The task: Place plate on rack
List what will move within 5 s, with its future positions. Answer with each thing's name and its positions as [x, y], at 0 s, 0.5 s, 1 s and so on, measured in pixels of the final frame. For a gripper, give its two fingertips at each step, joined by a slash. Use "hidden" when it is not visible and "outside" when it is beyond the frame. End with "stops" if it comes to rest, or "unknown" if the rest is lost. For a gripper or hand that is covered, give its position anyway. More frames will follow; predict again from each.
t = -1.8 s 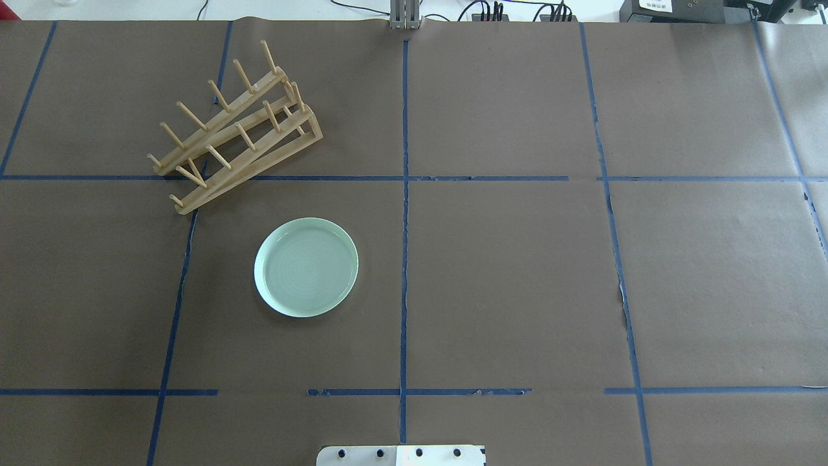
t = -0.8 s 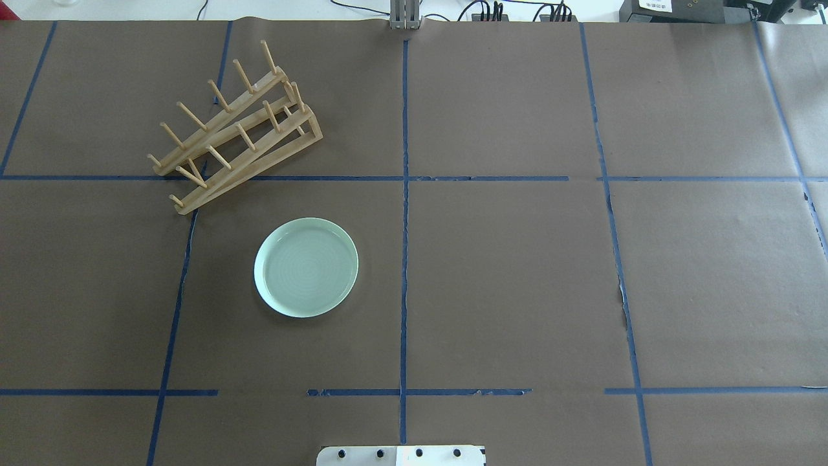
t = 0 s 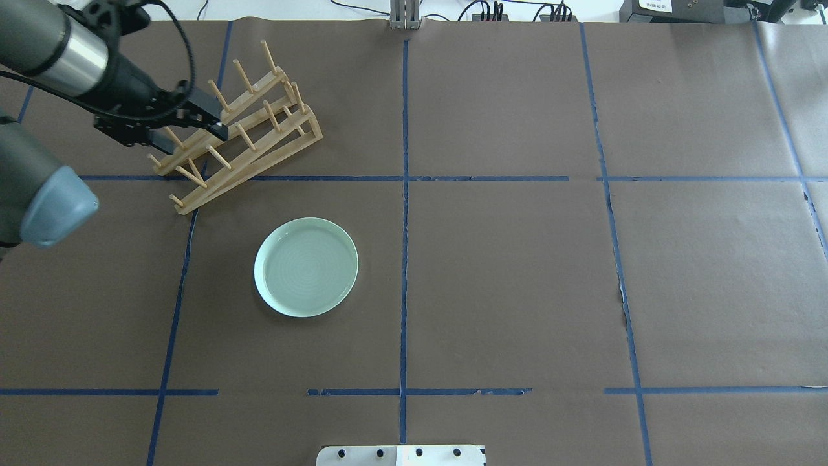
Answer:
pale green plate: [305, 267] [305, 267] [305, 267] [305, 267] [305, 267] [309, 266] [314, 266] [318, 265] [353, 241] [369, 144] [327, 31]
robot's left gripper: [165, 145]/[215, 134] [270, 179]/[324, 171] [332, 212]/[380, 196] [337, 232]/[381, 219] [331, 238]/[360, 230] [342, 245]/[360, 241] [346, 250]/[359, 247] [358, 249]/[359, 249] [392, 228]/[393, 228] [417, 91]/[418, 90] outside

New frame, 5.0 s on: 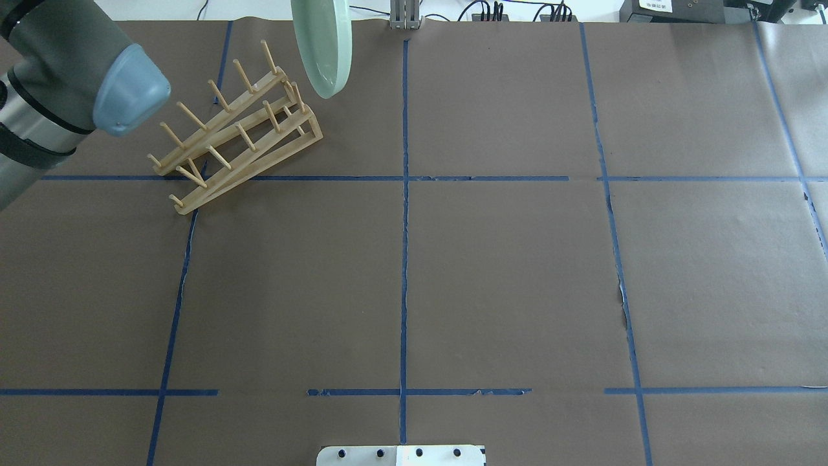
pale green plate: [321, 25] [275, 3] [262, 10] [254, 21] [254, 32] [259, 50] [258, 61] [267, 69] stops
robot's left gripper: outside outside outside outside outside [243, 5]/[243, 4] [245, 19]/[245, 18] [246, 29]/[247, 21] [238, 51]/[248, 6] [189, 103]/[221, 76] [68, 128]/[116, 129]

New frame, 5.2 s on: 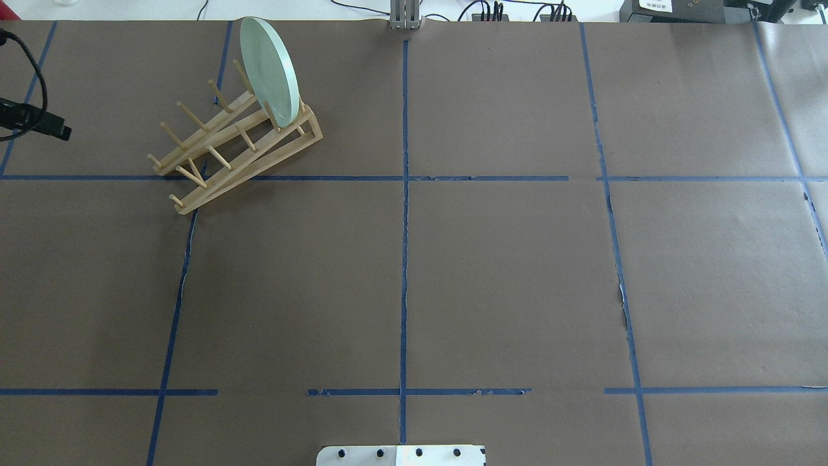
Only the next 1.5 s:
robot's left gripper: [15, 125]/[65, 135] outside outside outside

